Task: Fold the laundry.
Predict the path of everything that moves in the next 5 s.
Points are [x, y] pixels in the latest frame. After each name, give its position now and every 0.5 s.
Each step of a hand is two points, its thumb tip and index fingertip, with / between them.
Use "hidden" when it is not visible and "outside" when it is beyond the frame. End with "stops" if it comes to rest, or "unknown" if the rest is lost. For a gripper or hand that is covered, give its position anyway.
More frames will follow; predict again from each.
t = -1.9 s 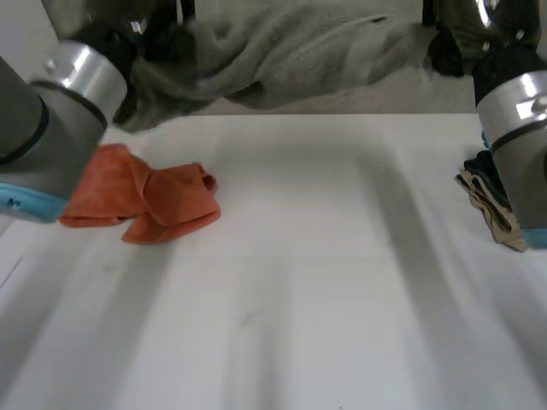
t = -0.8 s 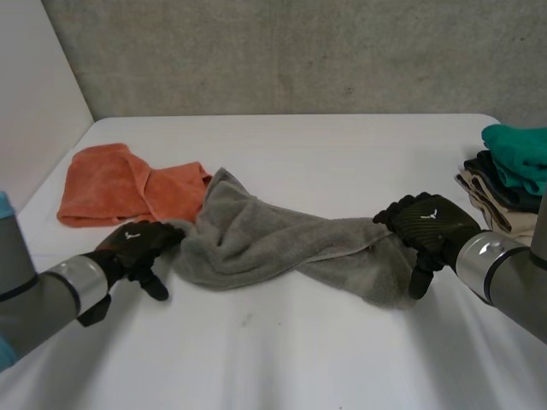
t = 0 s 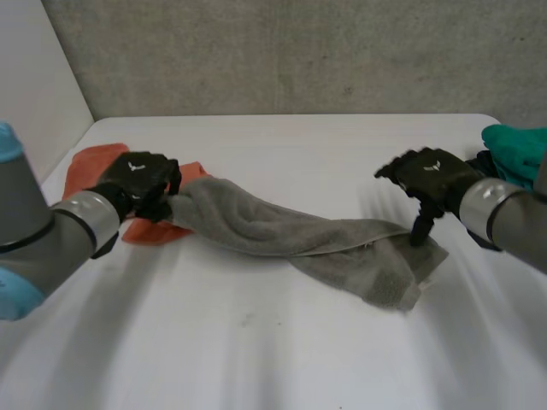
grey towel: [306, 241] [278, 226] [255, 81] [275, 172] [295, 262] [300, 266] [300, 248] [301, 231] [297, 229] [380, 251] [286, 249]
left robot hand: [167, 211]/[174, 192] [150, 161]/[156, 138] outside outside [115, 355]/[137, 331] [126, 311]/[148, 272] [140, 257]/[163, 199] [154, 202]/[178, 126] [163, 228]/[188, 154] [141, 224]/[162, 143] [168, 223]/[191, 140]
right robot hand: [415, 243]/[376, 175] [377, 250]/[342, 204] outside outside [480, 328]/[453, 314] [477, 302]/[449, 272] [473, 269]/[444, 220] [468, 237]/[438, 167] [473, 255]/[458, 232] [544, 220]/[538, 202] [256, 269]/[229, 227]

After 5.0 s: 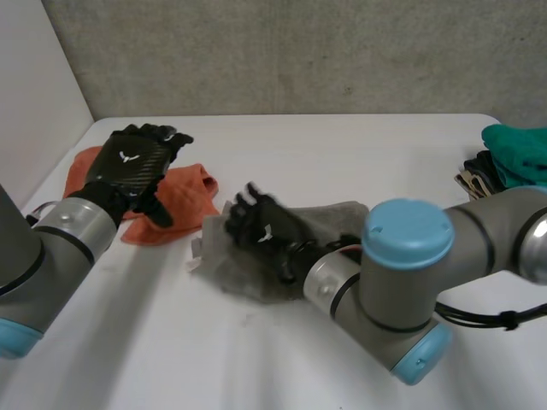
grey towel: [286, 249] [304, 257] [282, 265] [274, 264] [268, 263] [261, 262] [256, 262] [256, 264] [274, 250] [364, 180] [455, 109]
left robot hand: [168, 223]/[191, 140] [200, 227]/[228, 141] [202, 231]/[225, 145] [267, 245]/[295, 169] [268, 253]/[298, 181] [249, 259]/[280, 188] [227, 266]/[259, 197] [212, 266]/[251, 190] [251, 223]/[313, 114] [263, 199]/[326, 73] [274, 176]/[339, 33]
right robot hand: [256, 269]/[229, 227] [372, 243]/[352, 209] [324, 257]/[289, 190] [342, 254]/[328, 186] [335, 258]/[325, 191] [314, 265]/[303, 198] [303, 272]/[288, 205] [310, 285]/[285, 222] [274, 296]/[256, 252] [363, 203]/[340, 161] [452, 110]/[424, 70]

